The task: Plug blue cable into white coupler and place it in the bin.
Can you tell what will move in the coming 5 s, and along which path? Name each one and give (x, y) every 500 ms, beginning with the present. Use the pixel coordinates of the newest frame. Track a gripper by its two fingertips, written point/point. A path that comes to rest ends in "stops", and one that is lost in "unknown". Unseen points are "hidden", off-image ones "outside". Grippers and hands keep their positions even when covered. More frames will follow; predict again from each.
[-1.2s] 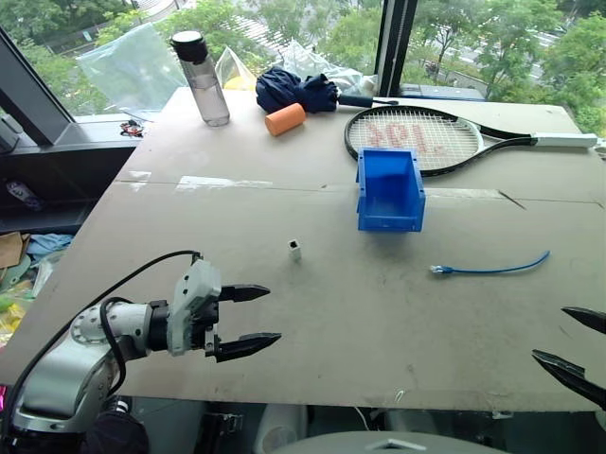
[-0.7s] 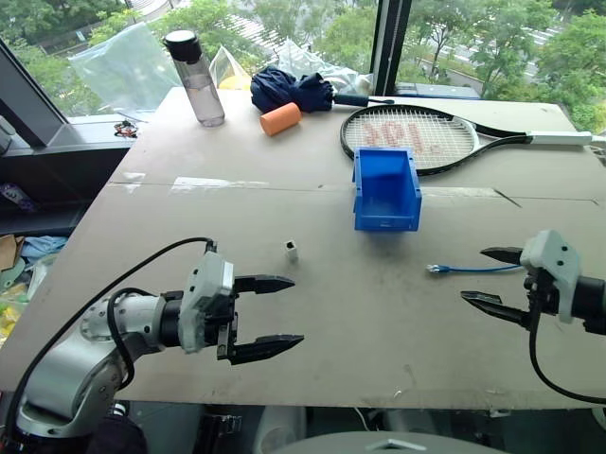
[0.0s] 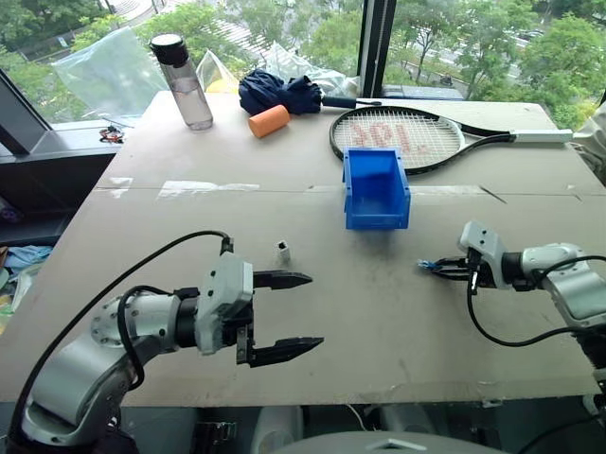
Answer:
blue network cable: (479, 269) (433, 282) (439, 284) (444, 274) (448, 262) (471, 227) (481, 224) (480, 226) (479, 228) (478, 224) (443, 208)
white coupler: (291, 251) (291, 251) (291, 251) hidden hidden hidden hidden hidden (291, 251) (293, 252) (311, 258)
left gripper: (313, 279)/(324, 340) (310, 270)/(321, 322) (352, 264)/(360, 312) (372, 266)/(379, 296) (385, 269)/(389, 279) (391, 257)/(394, 261) (347, 243)/(354, 255) (311, 233)/(322, 252) (302, 233)/(315, 253) (300, 242)/(310, 257) (318, 256)/(323, 266)
right gripper: (429, 264)/(431, 271) (387, 270)/(386, 285) (426, 281)/(410, 321) (433, 285)/(410, 319) (429, 285)/(400, 307) (403, 249)/(392, 261) (395, 236)/(393, 247) (396, 239)/(395, 248) (396, 241)/(394, 250) (393, 243)/(391, 250) (371, 243)/(368, 250)

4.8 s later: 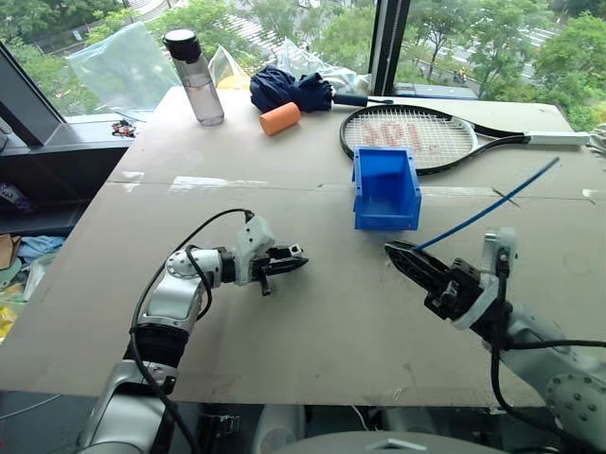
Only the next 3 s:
blue network cable: (476, 217) (392, 195) (360, 201) (348, 203) (371, 188) (417, 118) (411, 153)
white coupler: (296, 253) (333, 265) (338, 273) (340, 276) (346, 261) (387, 194) (398, 204)
left gripper: (303, 251)/(309, 259) (341, 264)/(343, 276) (345, 270)/(347, 284) (345, 272)/(347, 285) (340, 259)/(343, 289) (315, 221)/(338, 253) (301, 243)/(325, 276)
right gripper: (386, 242)/(384, 249) (347, 245)/(344, 252) (332, 253)/(329, 262) (328, 259)/(326, 268) (339, 240)/(336, 248) (381, 164)/(379, 169) (468, 191)/(448, 214)

